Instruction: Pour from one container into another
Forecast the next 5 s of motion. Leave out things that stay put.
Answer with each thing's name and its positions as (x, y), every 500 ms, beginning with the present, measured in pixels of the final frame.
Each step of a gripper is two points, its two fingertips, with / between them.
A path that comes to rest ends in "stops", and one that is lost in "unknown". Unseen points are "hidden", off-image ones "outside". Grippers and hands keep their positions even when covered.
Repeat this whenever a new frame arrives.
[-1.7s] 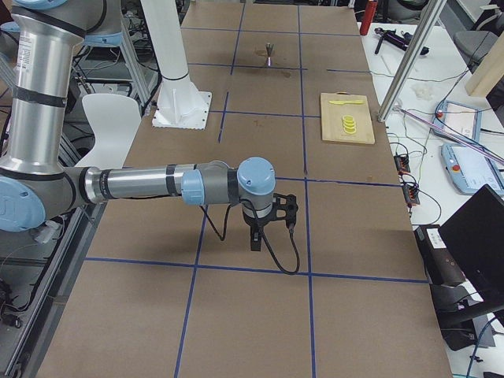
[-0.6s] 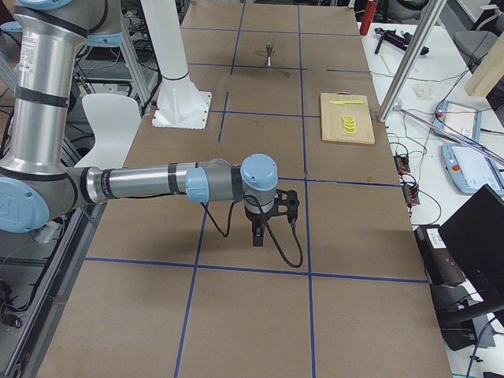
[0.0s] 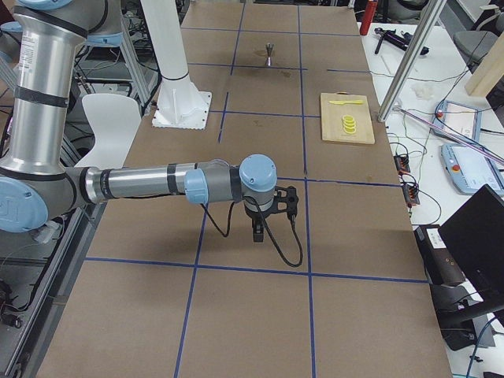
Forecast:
robot's left gripper: (284, 4)/(279, 9) (280, 27)/(276, 31) (276, 35)/(272, 39) (272, 38)/(269, 44) (268, 40)/(265, 47) (267, 43)/(264, 50) (268, 48)/(265, 55) (268, 54)/(266, 61) (269, 56)/(267, 62) stops

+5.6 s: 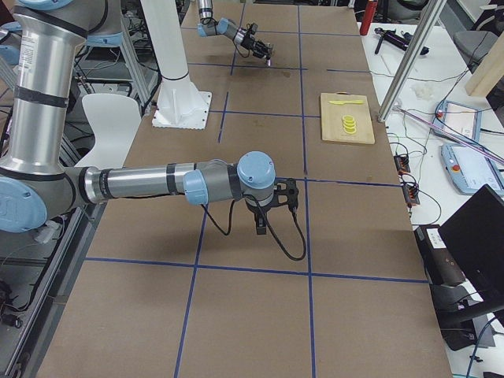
steel jigger: (269, 54) (270, 54) (270, 53) (270, 53) (271, 58) (272, 63) (273, 71) (275, 79) stops
robot's left gripper: (268, 60)/(267, 64) (268, 61)/(268, 63) (269, 60)/(268, 62) (269, 59)/(269, 61) (272, 63)/(271, 65) (272, 69)/(272, 70) (274, 78)/(273, 80) (276, 85)/(275, 87) stops
robot's right gripper: (260, 201)/(261, 228) (260, 201)/(261, 228) (260, 201)/(261, 228) (260, 200)/(262, 226) (262, 193)/(266, 218) (267, 173)/(272, 196) (264, 154)/(267, 175) (255, 138)/(258, 157) (251, 141)/(253, 159) (251, 147)/(250, 164) (248, 158)/(247, 175)

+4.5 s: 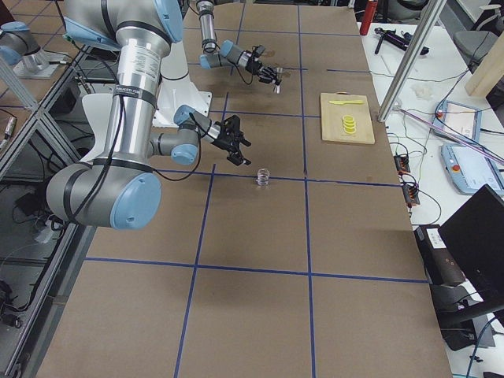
small clear glass cup: (263, 177) (263, 177) (263, 177) (263, 177) (263, 177) (263, 177) (263, 177) (263, 177) (263, 176) (263, 172) (263, 164)
robot's right gripper: (250, 147)/(250, 164) (248, 159)/(247, 175) (249, 163)/(249, 179) (251, 167)/(250, 182) (257, 169)/(255, 185) (262, 171)/(260, 186) (264, 173)/(262, 187) (265, 173)/(264, 187) (267, 174)/(265, 185) (267, 170)/(267, 179) (266, 166)/(267, 175)

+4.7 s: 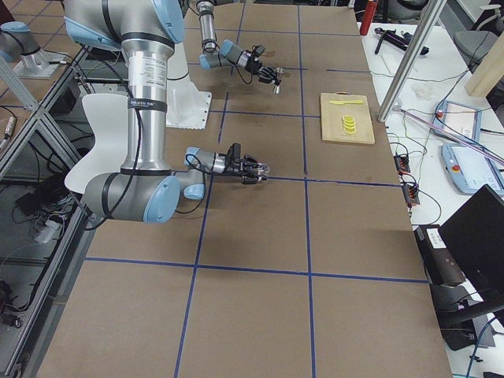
steel jigger: (278, 80) (277, 80) (275, 80) (269, 82) (262, 85) (255, 89) (253, 92) (253, 95) (254, 98) stops
small clear glass cup: (263, 171) (263, 161) (263, 151) (261, 137) (259, 122) (256, 107) (255, 99) (255, 94) (254, 89) (255, 86) (256, 83)
robot's left gripper: (278, 87)/(277, 89) (278, 87)/(276, 88) (276, 86)/(274, 88) (273, 87)/(272, 89) (270, 89)/(268, 92) (256, 99)/(253, 101) (252, 103)/(248, 104) (254, 106)/(251, 107) stops
robot's right gripper: (267, 169)/(267, 178) (266, 163)/(268, 172) (266, 149)/(268, 157) (263, 134)/(266, 142) (260, 115)/(264, 122) (255, 103)/(259, 110) (256, 96)/(260, 101) (255, 90)/(260, 94) (255, 89)/(260, 92) (256, 89)/(261, 91) (257, 86)/(262, 86)

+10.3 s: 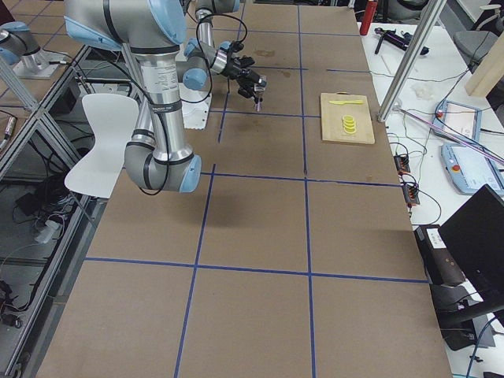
steel jigger: (258, 97) (263, 82) (268, 67) (272, 54) (271, 49) (270, 44) (269, 42) (268, 44) stops
small clear glass cup: (261, 83) (260, 92) (258, 100) (257, 106) stops
robot's left gripper: (259, 105)/(256, 106) (267, 89)/(265, 91) (272, 72)/(270, 74) (272, 59)/(271, 61) (270, 52)/(269, 54) (270, 48)/(269, 50) (269, 48)/(268, 50) (267, 51)/(267, 53) stops
robot's right gripper: (261, 87)/(265, 86) (260, 98)/(264, 100) (260, 106)/(264, 108) stops

